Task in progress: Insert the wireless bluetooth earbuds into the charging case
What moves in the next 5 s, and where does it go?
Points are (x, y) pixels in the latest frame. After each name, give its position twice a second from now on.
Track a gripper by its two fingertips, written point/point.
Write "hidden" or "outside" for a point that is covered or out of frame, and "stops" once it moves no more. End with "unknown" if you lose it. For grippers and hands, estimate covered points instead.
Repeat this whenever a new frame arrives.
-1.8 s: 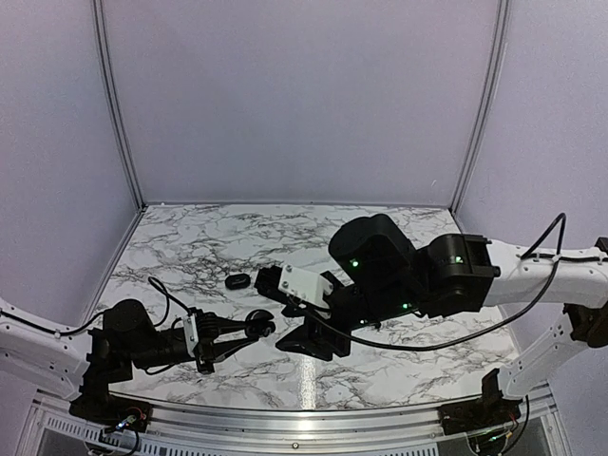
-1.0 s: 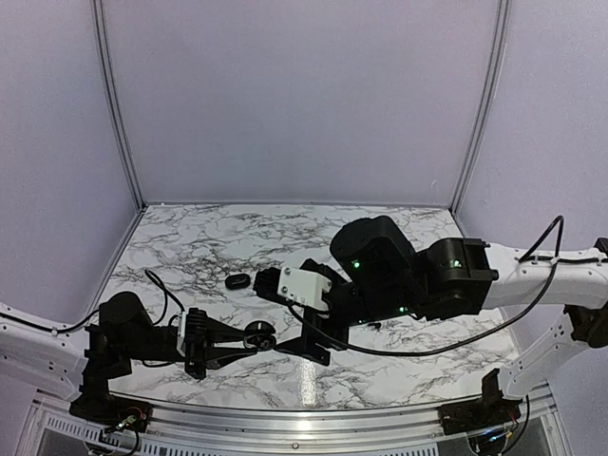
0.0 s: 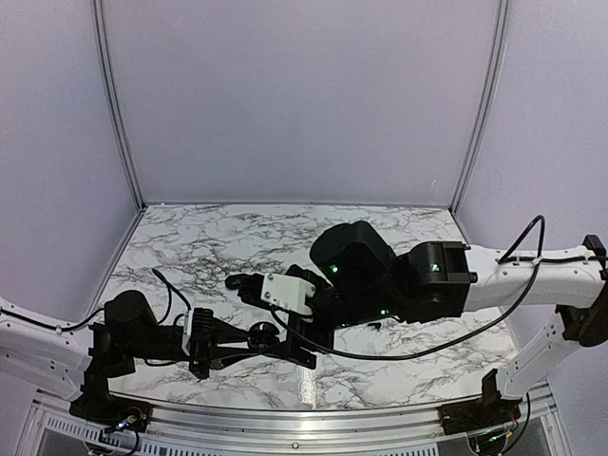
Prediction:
round black charging case: (263, 336) (263, 334) (265, 333) (266, 333) (267, 334) (267, 334) (267, 323) (263, 305) (262, 300) stops
black earbud: (269, 342) hidden hidden hidden hidden hidden (274, 329) (270, 309) (269, 304) stops
robot's left gripper: (259, 339)/(259, 351) (260, 337)/(260, 349) (261, 336)/(261, 348) (263, 335)/(263, 347) (262, 336)/(263, 348) (262, 336)/(262, 348) (262, 327)/(264, 338) (256, 305)/(259, 314) stops
robot's right gripper: (264, 352)/(273, 297) (257, 350)/(267, 295) (256, 347)/(267, 294) (251, 341)/(264, 289) (250, 331)/(264, 282) (248, 336)/(260, 287) (262, 289)/(279, 247) (286, 288)/(299, 271) (275, 292)/(287, 279) (268, 294)/(279, 283) (267, 297)/(278, 287)

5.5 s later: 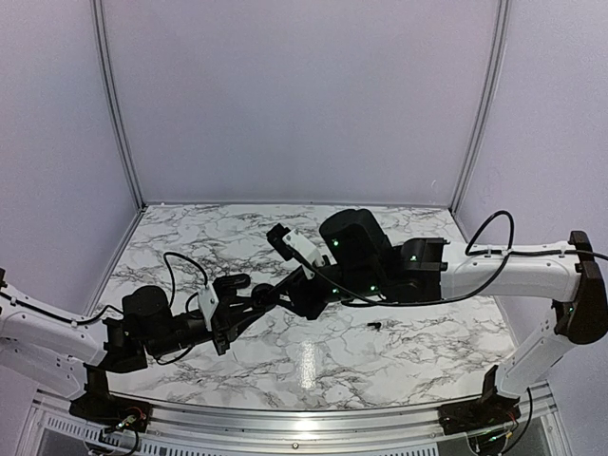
round black charging case: (264, 298) (263, 298) (263, 297) (259, 302) (254, 302) stops
black earbud: (271, 300) (271, 298) (278, 295) (293, 301) (296, 339) (293, 347) stops
robot's left gripper: (258, 301)/(262, 310) (257, 301)/(262, 310) (256, 299)/(261, 308) (253, 305)/(257, 313) (247, 306)/(252, 314) stops
robot's right gripper: (270, 297)/(278, 289) (273, 293)/(276, 291) (278, 292)/(280, 289) (294, 288)/(295, 286) (302, 342)/(303, 340) (292, 353)/(300, 341) (300, 347)/(306, 334) (293, 349)/(298, 334) (291, 359)/(294, 346) (292, 357)/(295, 345) (294, 354)/(297, 346)

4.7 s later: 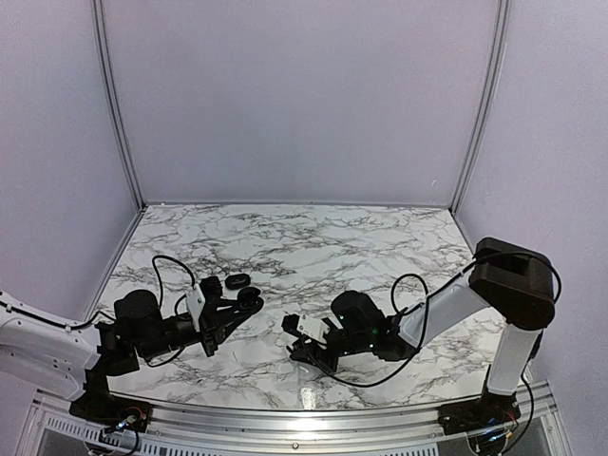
round black charging case: (250, 301) (250, 302) (250, 306) (256, 327) (259, 339) (263, 338) (265, 334) (268, 334) stops
black earbud: (291, 350) (291, 351) (295, 351) (283, 322) (278, 341) (275, 350) (273, 345) stops
robot's left gripper: (244, 304)/(249, 312) (244, 304)/(249, 312) (244, 309)/(248, 318) (250, 330)/(252, 339) (254, 343)/(256, 353) (256, 340)/(258, 350) (257, 336)/(259, 346) (261, 335)/(263, 346) stops
robot's right gripper: (293, 356)/(296, 345) (296, 352)/(297, 347) (298, 352)/(299, 349) (288, 321)/(289, 318) (284, 338)/(284, 336) (282, 350)/(282, 348) (278, 343)/(279, 341) stops

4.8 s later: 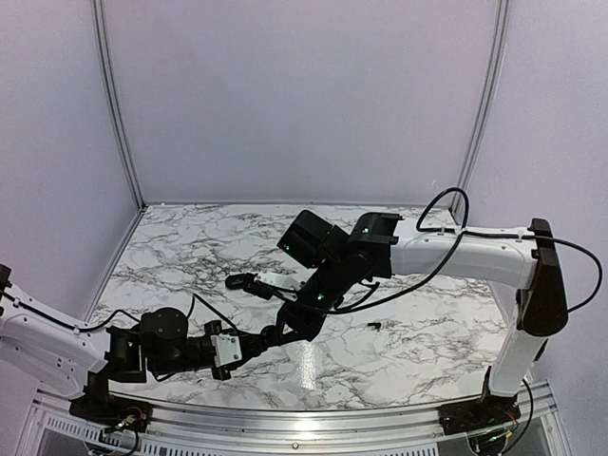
round black charging case: (272, 336) (272, 336) (273, 337) (274, 338) (274, 337) (272, 333) (271, 326) (270, 325) (272, 333) (268, 321) (264, 311)
black earbud: (275, 342) (275, 342) (276, 343) (276, 343) (276, 343) (274, 339) (272, 333) (270, 333) (273, 339) (270, 328) (267, 318)
robot's left gripper: (262, 338)/(264, 348) (262, 338)/(264, 348) (263, 338)/(265, 348) (264, 341)/(265, 351) (266, 340)/(267, 350) (264, 336)/(266, 346) (264, 329)/(266, 339) (263, 324)/(266, 334) (266, 335)/(268, 346) (263, 326)/(265, 337) (258, 312)/(261, 322)
robot's right gripper: (277, 342)/(278, 340) (278, 343)/(279, 341) (278, 345)/(279, 343) (278, 346)/(279, 344) (277, 342)/(278, 340) (273, 338)/(275, 335) (268, 332)/(271, 326) (262, 331)/(268, 318) (250, 323)/(257, 308) (257, 306)/(263, 290) (254, 314)/(258, 300)

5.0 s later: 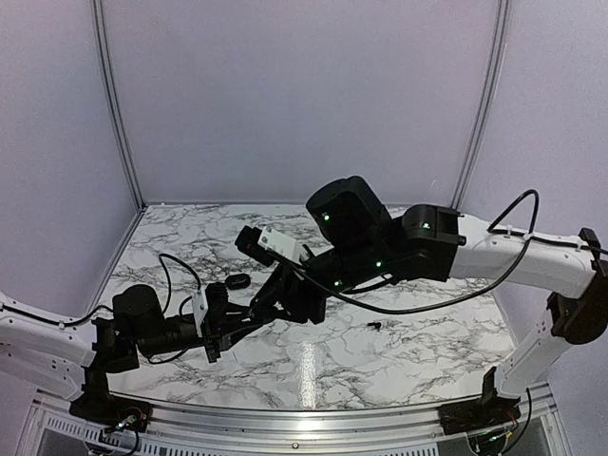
robot's right gripper: (255, 313)/(259, 299) (251, 313)/(256, 300) (246, 314)/(252, 300) (245, 319)/(250, 306) (246, 319)/(250, 307) (249, 314)/(250, 312) (253, 320)/(254, 318) (258, 328)/(258, 326) stops

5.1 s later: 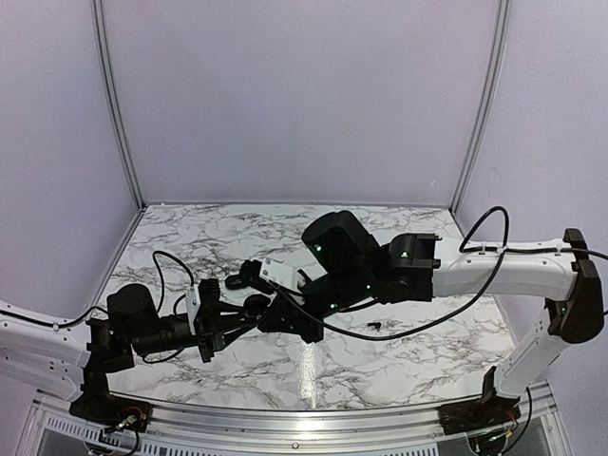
black earbud: (261, 321) (262, 322) (263, 321) (266, 328) (266, 328) (266, 333) (261, 333) (262, 328) (259, 323) (255, 322) (253, 322)
robot's right gripper: (261, 329)/(261, 327) (261, 330)/(261, 328) (264, 324)/(265, 322) (267, 331)/(267, 329) (270, 331)/(271, 322) (272, 317)/(273, 309) (263, 323)/(264, 317) (261, 323)/(264, 310) (304, 285)/(313, 272) (372, 314)/(386, 310) (372, 317)/(385, 314)

